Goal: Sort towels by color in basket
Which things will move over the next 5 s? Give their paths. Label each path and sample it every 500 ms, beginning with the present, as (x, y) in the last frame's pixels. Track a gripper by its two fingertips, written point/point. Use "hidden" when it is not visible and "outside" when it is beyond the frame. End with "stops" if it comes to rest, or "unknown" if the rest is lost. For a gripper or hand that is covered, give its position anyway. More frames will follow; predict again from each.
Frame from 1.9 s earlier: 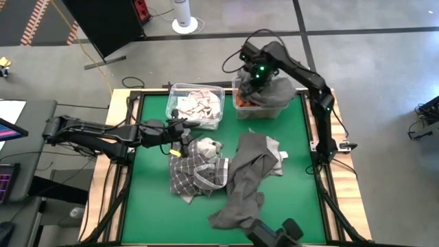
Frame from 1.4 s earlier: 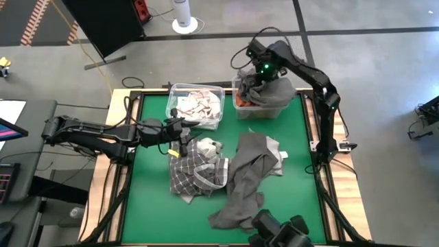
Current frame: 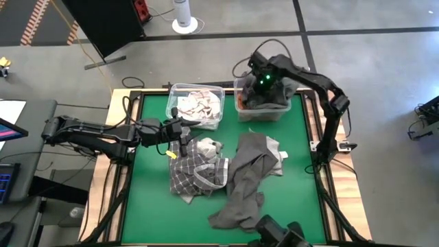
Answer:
robot's right gripper: (254, 97)/(260, 96) (254, 83)/(261, 81) (247, 72)/(254, 68) (244, 73)/(251, 70) (244, 77)/(249, 74) (245, 73)/(245, 73) (257, 77)/(257, 77) (271, 92)/(271, 92) (266, 101)/(266, 101) (264, 109)/(264, 109) (260, 110)/(262, 109)

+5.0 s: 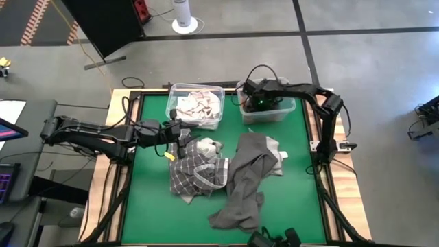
dark gray towel: (265, 99) (261, 97) (257, 95) stops
robot's left gripper: (199, 127)/(201, 135) (199, 127)/(201, 135) (199, 127)/(201, 135) (199, 127)/(201, 135) (199, 127)/(201, 135) (199, 127)/(201, 136) (199, 127)/(201, 135) (199, 128)/(200, 136) (198, 117)/(201, 125) (195, 131)/(196, 139) (202, 167)/(201, 175)
robot's right gripper: (260, 110)/(262, 109) (254, 101)/(264, 97) (259, 85)/(271, 79) (260, 99)/(269, 90) (253, 113)/(262, 104) (252, 127)/(261, 119) (253, 129)/(263, 122) (254, 130)/(263, 121) (258, 124)/(268, 114) stops

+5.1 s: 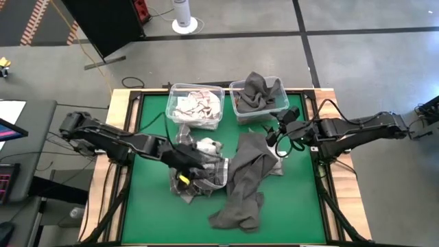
gray checkered towel: (196, 169) (196, 169) (196, 169) (196, 169) (209, 155) (221, 141) (230, 121) (239, 96) (245, 92) (249, 105) (251, 114)
light gray towel: (197, 172) (197, 172) (197, 172) (197, 172) (198, 171) (199, 170) (214, 161) (221, 158) (219, 159) (216, 159) (215, 160)
white towel: (207, 149) (207, 149) (207, 149) (207, 149) hidden hidden hidden (227, 152) stops
robot's left gripper: (205, 171)/(203, 179) (201, 158)/(200, 167) (185, 142)/(186, 151) (183, 141)/(185, 149) (182, 131)/(185, 139) (202, 136)/(205, 144) (208, 129)/(211, 138) (202, 128)/(204, 136) stops
robot's right gripper: (260, 124)/(269, 114) (240, 161)/(244, 146) (224, 190)/(223, 174) (216, 193)/(215, 183) (224, 158)/(224, 158) (245, 108)/(245, 107) (257, 64)/(257, 64) (270, 14)/(270, 14) outside (293, 9)/(294, 9) (271, 63)/(272, 62)

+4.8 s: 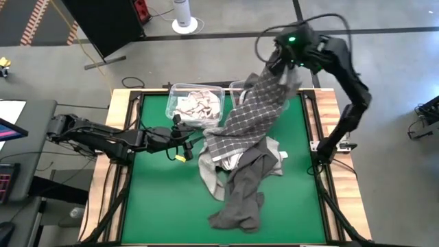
robot's left gripper: (202, 129)/(204, 136) (198, 128)/(201, 136) (195, 131)/(197, 139) (192, 133)/(194, 141) (192, 133)/(194, 142) (192, 134)/(194, 142) (192, 135)/(194, 144) stops
robot's right gripper: (280, 48)/(280, 47) (257, 77)/(258, 77) (253, 91)/(254, 91) (252, 106)/(253, 105) (249, 105)/(256, 99) (239, 112)/(242, 100) (228, 131)/(226, 119) (229, 132)/(227, 122) (228, 130)/(228, 130) (232, 135)/(231, 129) (228, 138)/(227, 126)

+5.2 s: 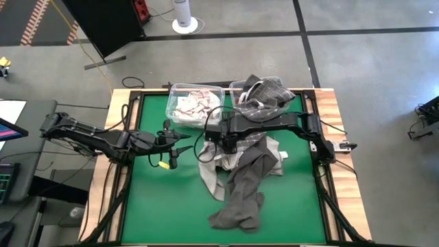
gray checkered towel: (250, 116) (252, 112) (258, 102) (266, 89) (264, 96) (263, 103) stops
robot's right gripper: (227, 138)/(227, 126) (230, 130)/(230, 130) (248, 96)/(248, 95) (280, 42)/(281, 41) (271, 72)/(272, 72) (259, 93)/(259, 93) (252, 104)/(252, 104) (257, 96)/(258, 96) (257, 95)/(267, 92) (258, 94)/(268, 90) (253, 106)/(262, 102)

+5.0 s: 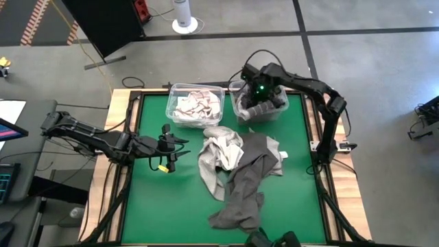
robot's right gripper: (253, 106)/(262, 102) (258, 114)/(267, 112) (257, 117)/(265, 115) (255, 104)/(263, 100) (258, 88)/(268, 84) (266, 79)/(276, 74) (268, 95)/(278, 89) (259, 113)/(267, 107) (259, 115)/(266, 108) (253, 123)/(259, 115) (251, 116)/(253, 106)

